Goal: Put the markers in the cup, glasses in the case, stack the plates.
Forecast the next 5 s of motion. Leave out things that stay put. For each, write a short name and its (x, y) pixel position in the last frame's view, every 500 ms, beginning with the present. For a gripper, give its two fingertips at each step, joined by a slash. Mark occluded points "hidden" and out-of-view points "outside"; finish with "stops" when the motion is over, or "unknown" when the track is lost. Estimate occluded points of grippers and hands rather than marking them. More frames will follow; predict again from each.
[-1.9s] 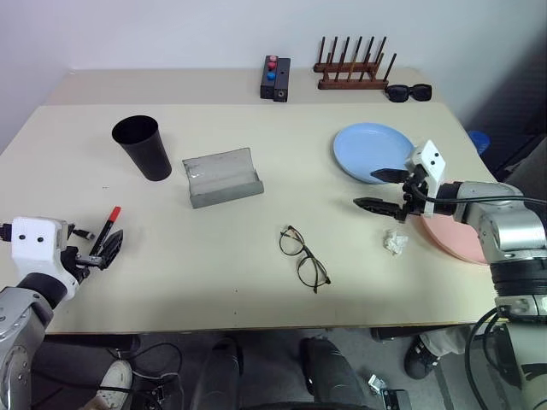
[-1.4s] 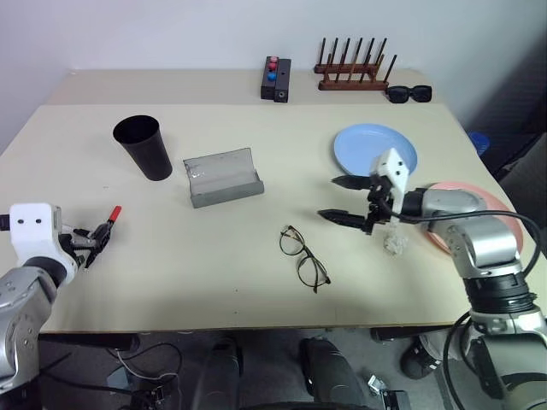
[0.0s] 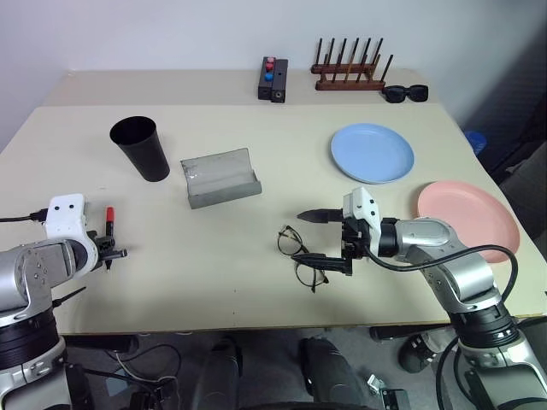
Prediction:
black marker with red cap: (109, 237) (79, 143) (65, 61) (118, 88) (156, 149) (157, 146) stops
white marker: hidden hidden (70, 228) (70, 228) (70, 228) hidden hidden hidden hidden (119, 77) (134, 92)
left gripper: (103, 237)/(114, 237) (76, 151)/(87, 150) (66, 76)/(76, 73) (117, 100)/(127, 97) (101, 111)/(129, 102) (80, 179)/(102, 166) (65, 230)/(77, 218) (82, 173)/(93, 165) (99, 117)/(109, 113) (116, 89)/(126, 87) (130, 102)/(140, 101)
right gripper: (297, 216)/(290, 256) (282, 200)/(273, 243) (271, 187)/(259, 230) (270, 188)/(257, 231) (268, 189)/(256, 232) (266, 191)/(254, 234) (265, 193)/(253, 236) (268, 188)/(254, 230) (270, 184)/(255, 225) (276, 161)/(256, 199) (276, 154)/(255, 192)

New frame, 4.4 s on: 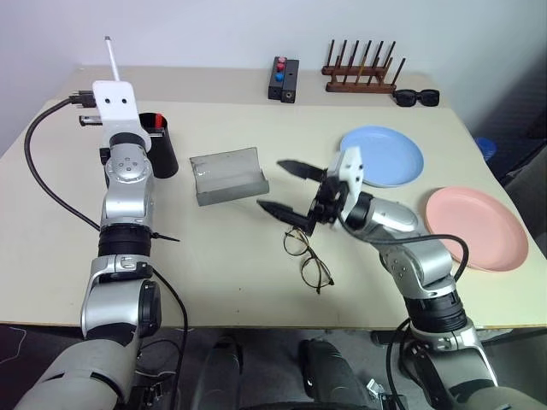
black marker with red cap: (158, 143) (158, 143) (157, 143) hidden hidden (146, 145) stops
white marker: (116, 74) (131, 89) hidden hidden hidden hidden hidden hidden hidden hidden hidden
gray glasses case: (222, 179) (222, 179) (222, 179) (222, 179) (222, 179) (222, 180) (220, 196) (219, 237) (218, 245) (218, 249) (218, 249)
round-framed eyeglasses: (304, 258) (304, 258) (304, 258) (304, 258) (304, 258) (304, 258) (304, 258) (304, 258) (304, 258) (304, 253) (284, 233)
left gripper: (114, 86)/(123, 85) (128, 100)/(137, 98) (123, 107)/(151, 105) (130, 94)/(182, 96) (173, 139)/(213, 151) (207, 195)/(224, 212) (204, 215)/(214, 225) (197, 255)/(205, 269) (203, 250)/(210, 275) (204, 244)/(212, 274) (182, 237)/(196, 264)
right gripper: (276, 162)/(256, 201) (276, 156)/(255, 193) (276, 153)/(255, 191) (276, 158)/(257, 196) (296, 191)/(284, 233) (325, 212)/(315, 256) (341, 199)/(323, 239) (328, 220)/(313, 257) (320, 234)/(306, 259) (312, 242)/(302, 254) (286, 228)/(283, 235)

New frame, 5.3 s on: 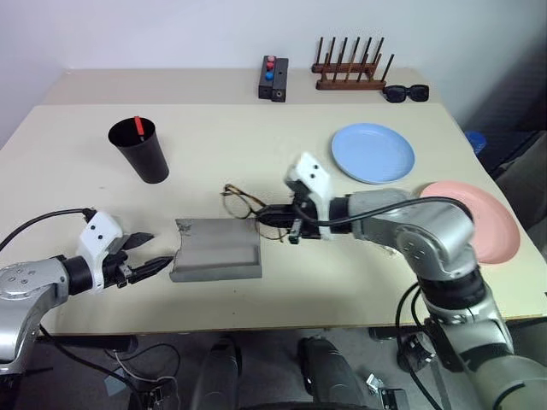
gray glasses case: (218, 249) (218, 249) (218, 249) (218, 249) (215, 250) (215, 264) stops
round-framed eyeglasses: (255, 214) (216, 245) (220, 256) (220, 256) (220, 256) hidden hidden hidden hidden hidden hidden
blue plate: (374, 154) (374, 154) (374, 154) (374, 154) (374, 154) (374, 154) (374, 154) (376, 148) (377, 141) (445, 164) (472, 211)
left gripper: (155, 236)/(174, 257) (140, 238)/(162, 258) (143, 233)/(165, 254) (150, 188)/(179, 208) (201, 198)/(213, 208) (203, 227)/(209, 243) (203, 236)/(207, 241) (222, 231)/(225, 236) (241, 226)/(244, 231) (268, 223)/(270, 227) (281, 223)/(284, 228)
right gripper: (257, 211)/(256, 218) (220, 239)/(217, 247) (219, 239)/(216, 266) (229, 204)/(225, 242) (285, 206)/(275, 242) (295, 208)/(285, 243) (297, 208)/(286, 242) (328, 191)/(320, 213) (358, 173)/(355, 184) (430, 190)/(425, 201) (452, 230)/(444, 241)

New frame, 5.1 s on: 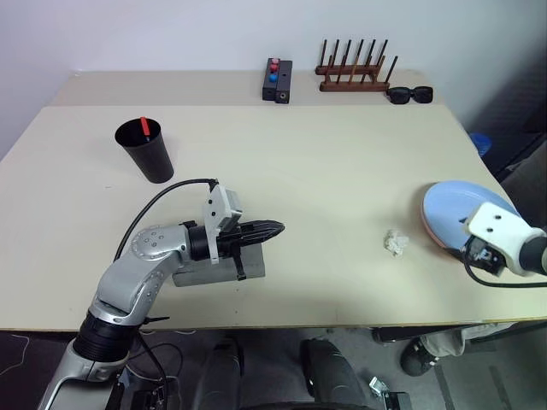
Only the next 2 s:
crumpled white paper: (395, 242) (397, 243) (408, 220) (441, 219) (445, 225)
left gripper: (283, 224)/(285, 228) (276, 225)/(279, 229) (271, 227)/(273, 231) (255, 220)/(258, 225) (144, 216)/(149, 220)
right gripper: (453, 238)/(445, 249) (402, 232)/(391, 256) (411, 219)/(407, 224) (448, 211)/(432, 220) (382, 161)/(364, 184)

